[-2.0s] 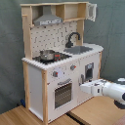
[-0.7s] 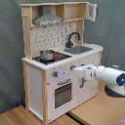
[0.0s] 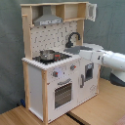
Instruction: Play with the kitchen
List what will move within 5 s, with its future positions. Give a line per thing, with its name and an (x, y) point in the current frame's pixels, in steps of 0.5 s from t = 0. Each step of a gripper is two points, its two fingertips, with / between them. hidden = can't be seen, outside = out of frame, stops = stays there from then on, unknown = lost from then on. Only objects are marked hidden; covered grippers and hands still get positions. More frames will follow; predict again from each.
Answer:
gripper: (80, 51)/(88, 52) (85, 45)/(93, 47) (89, 41)/(97, 45) (94, 36)/(101, 41) (100, 30)/(107, 36) (104, 27)/(110, 34) (107, 24)/(112, 33) (110, 22)/(114, 32) (114, 16)/(117, 27) (115, 11)/(117, 23) (120, 9)/(120, 21)

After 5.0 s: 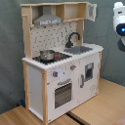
white toy microwave door: (92, 12) (92, 12) (92, 12) (92, 12) (92, 12) (92, 12) (92, 12) (92, 12) (91, 12) (87, 12) (83, 12)
gripper: (120, 9)/(120, 21) (120, 9)/(120, 21) (120, 15)/(120, 15) (118, 13)/(118, 13) (116, 10)/(116, 10) (113, 9)/(113, 9) (110, 9)/(110, 9) (105, 10)/(105, 10) (98, 13)/(98, 13) (91, 14)/(91, 14) (85, 14)/(85, 14)

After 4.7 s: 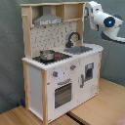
white toy microwave door: (85, 12) (82, 12) (78, 12) (77, 12) (76, 11) stops
gripper: (89, 14)/(89, 14) (83, 13)/(83, 13) (77, 13)/(77, 13) (73, 15)/(73, 15) (70, 16)/(70, 16) (72, 13)/(72, 13) (71, 8)/(73, 18) (70, 8)/(73, 18) (69, 10)/(73, 19) (67, 14)/(72, 22) (66, 22)/(72, 28)

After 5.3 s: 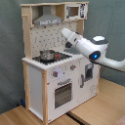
gripper: (65, 29)/(71, 34) (64, 41)/(71, 45) (65, 53)/(72, 55) (67, 59)/(74, 61) (70, 63)/(76, 66) (73, 67)/(79, 70) (78, 67)/(83, 71) (83, 66)/(87, 71) (82, 65)/(86, 71) (81, 65)/(85, 71) (79, 65)/(83, 71)

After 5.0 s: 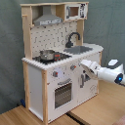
gripper: (79, 65)/(83, 71) (76, 65)/(80, 71) (73, 65)/(77, 72) (72, 65)/(75, 72) (71, 64)/(73, 72) (72, 68)/(72, 68) stops

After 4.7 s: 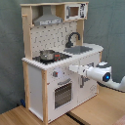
gripper: (72, 68)/(72, 68) (72, 68)/(72, 68) (72, 68)/(72, 68) (70, 68)/(74, 67) (69, 69)/(76, 67) (70, 70)/(78, 68) (72, 72)/(80, 70) (72, 73)/(80, 72) (72, 76)/(80, 74) (75, 82)/(83, 79) (80, 87)/(88, 84)

